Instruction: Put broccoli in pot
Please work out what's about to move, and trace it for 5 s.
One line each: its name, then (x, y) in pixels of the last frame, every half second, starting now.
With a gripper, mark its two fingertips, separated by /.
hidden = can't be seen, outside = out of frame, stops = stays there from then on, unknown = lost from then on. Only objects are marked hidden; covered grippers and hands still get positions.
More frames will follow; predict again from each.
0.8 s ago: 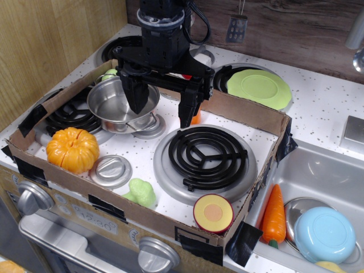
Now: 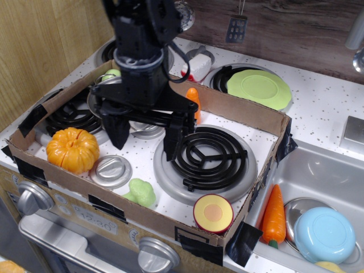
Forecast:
green toy broccoli: (140, 193) (140, 193) (140, 193) (140, 193) (140, 191) hidden hidden hidden hidden hidden (134, 80)
black robot gripper: (119, 149)/(170, 160) (121, 161)/(170, 172) (113, 178)/(160, 188) (111, 190)/(157, 200) (118, 198)/(164, 207) (135, 203)/(154, 207) (135, 198)/(150, 201) (134, 162)/(150, 164) (136, 122)/(150, 124) (130, 102)/(145, 103) (120, 93)/(137, 95)

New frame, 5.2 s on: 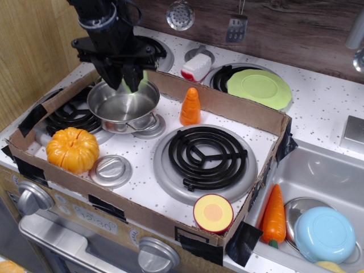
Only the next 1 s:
green toy broccoli: (134, 80) (125, 108) (118, 113)
black robot gripper: (115, 89)/(134, 92) (103, 83)/(136, 89) (98, 81)/(136, 88)

